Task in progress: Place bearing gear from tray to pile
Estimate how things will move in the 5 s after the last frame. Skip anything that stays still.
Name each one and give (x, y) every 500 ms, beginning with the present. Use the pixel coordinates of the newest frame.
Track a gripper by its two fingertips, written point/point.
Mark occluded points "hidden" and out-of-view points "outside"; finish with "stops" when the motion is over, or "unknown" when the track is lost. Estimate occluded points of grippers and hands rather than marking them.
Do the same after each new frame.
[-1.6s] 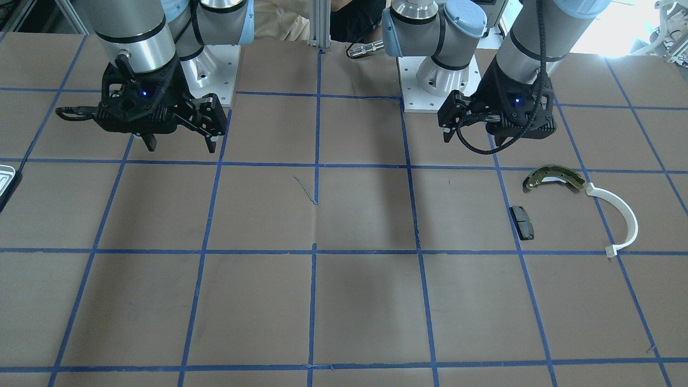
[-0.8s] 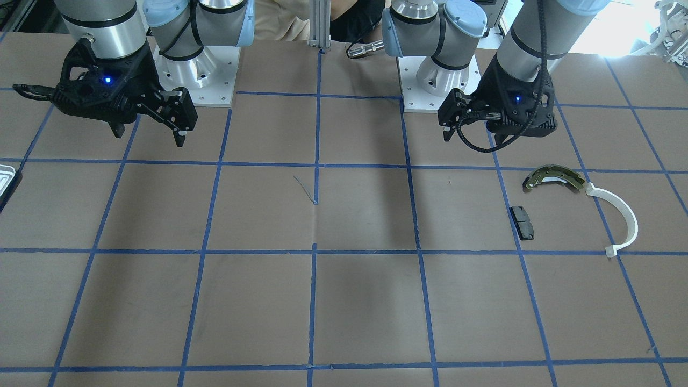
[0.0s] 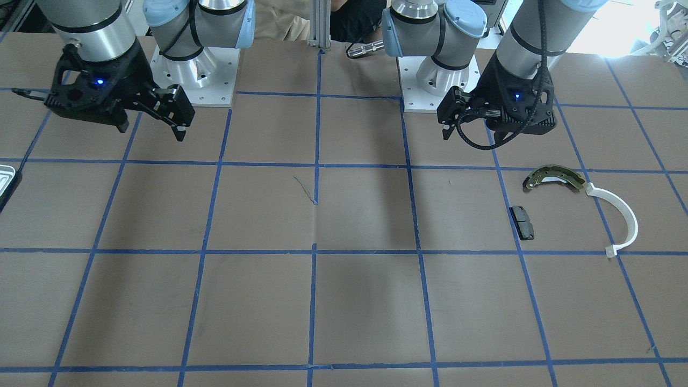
robot's right gripper: (175, 137)/(122, 129) (52, 133)/outside outside outside outside outside outside outside outside outside (46, 232)/(37, 235)

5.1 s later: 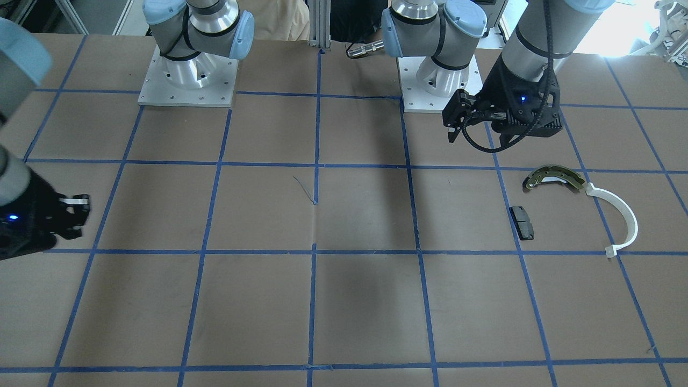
robot's left gripper: (499, 144)/(451, 140) (498, 145)/(451, 141) (497, 143)/(450, 140) (496, 145)/(450, 141) (494, 147)/(447, 144) (447, 172)/(405, 170) (400, 186)/(359, 185) (377, 202)/(339, 200) (362, 213)/(325, 210) (354, 220)/(319, 217) (341, 221)/(327, 220)
robot's right gripper: (79, 232)/(71, 234) (250, 215)/(243, 215) (325, 209)/(319, 208) (323, 222)/(300, 222) (245, 238)/(200, 246) (90, 231)/(38, 240) outside outside outside outside outside

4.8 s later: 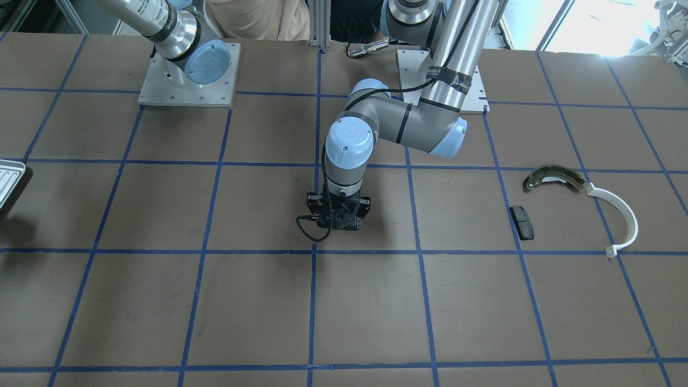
robot's left gripper: (347, 221)/(323, 219) (339, 221)/(327, 220) (366, 232)/(354, 231) (438, 235)/(425, 235) (538, 233)/(525, 231) (575, 217)/(564, 216) (558, 215)/(548, 213) (554, 216)/(544, 215) (563, 214)/(543, 212) (570, 219)/(535, 216) (492, 217)/(453, 214)
robot's right gripper: outside outside outside (89, 234)/(76, 237) (257, 204)/(246, 206) (341, 198)/(332, 198) (353, 204)/(323, 205) (287, 188)/(239, 191) (230, 109)/(172, 112) (185, 117)/(127, 118) (181, 131)/(124, 130)

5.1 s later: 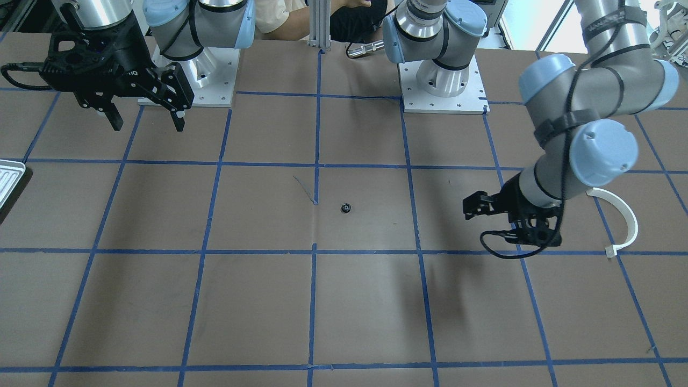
robot's left gripper: (479, 215)/(438, 212) (409, 204)/(370, 203) (373, 204)/(337, 205) (363, 201)/(330, 203) (356, 205)/(334, 207) (350, 211)/(341, 211) (378, 219)/(368, 219) (472, 221)/(462, 222) (544, 212)/(534, 212) (570, 208)/(562, 207) (568, 212)/(560, 211)
robot's right gripper: (182, 132)/(126, 132) (184, 136)/(129, 135) (184, 136)/(129, 136) (181, 146)/(124, 147) (171, 163)/(111, 164) stops

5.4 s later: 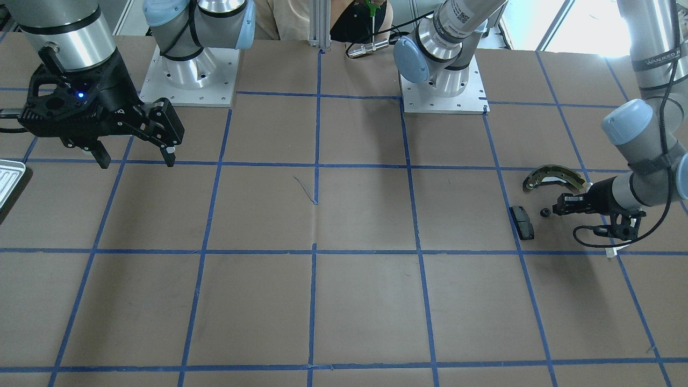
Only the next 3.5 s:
robot's left gripper: (562, 212)/(554, 211) (561, 212)/(553, 211) (573, 211)/(552, 208) (593, 210)/(559, 207) (572, 199)/(528, 194) (514, 177)/(465, 166) (489, 146)/(442, 138) (486, 134)/(439, 127)

